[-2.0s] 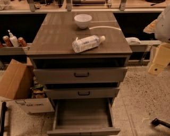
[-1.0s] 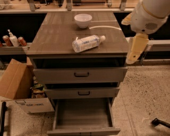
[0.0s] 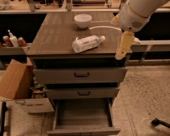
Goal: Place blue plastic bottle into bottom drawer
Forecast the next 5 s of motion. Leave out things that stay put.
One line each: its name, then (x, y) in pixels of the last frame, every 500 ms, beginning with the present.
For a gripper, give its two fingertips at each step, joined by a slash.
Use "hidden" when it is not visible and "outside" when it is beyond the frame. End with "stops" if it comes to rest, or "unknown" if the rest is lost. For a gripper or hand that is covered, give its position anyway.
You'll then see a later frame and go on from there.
clear plastic bottle with blue label: (88, 44) (88, 44) (88, 44) (88, 44) (88, 44) (88, 44) (88, 44) (90, 43) (93, 42) (96, 43) (98, 50)
robot gripper with yellow fingers: (118, 58)/(111, 23) (109, 56)/(100, 25) (106, 56)/(96, 25) (103, 53)/(92, 25) (99, 51)/(89, 26) (95, 50)/(86, 30) (91, 48)/(83, 33) (93, 48)/(86, 34) (96, 47)/(89, 35) (99, 50)/(92, 38) (100, 56)/(93, 44)

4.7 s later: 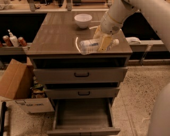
clear plastic bottle with blue label: (98, 45) (98, 52) (98, 63) (97, 79) (95, 91) (93, 99) (92, 105) (92, 110) (92, 112) (92, 112) (90, 112)
robot gripper with yellow fingers: (100, 52)/(93, 40) (100, 58)/(93, 47) (99, 69)/(93, 58) (98, 85)/(92, 74) (95, 97)/(90, 86) (93, 105)/(89, 94) (92, 111)/(89, 99) (91, 116)/(89, 106) (91, 117)/(89, 107) (91, 117)/(89, 107) (89, 117)/(89, 107)

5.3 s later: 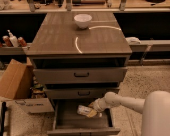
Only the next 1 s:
clear plastic bottle with blue label: (88, 112) (88, 114) (88, 117)

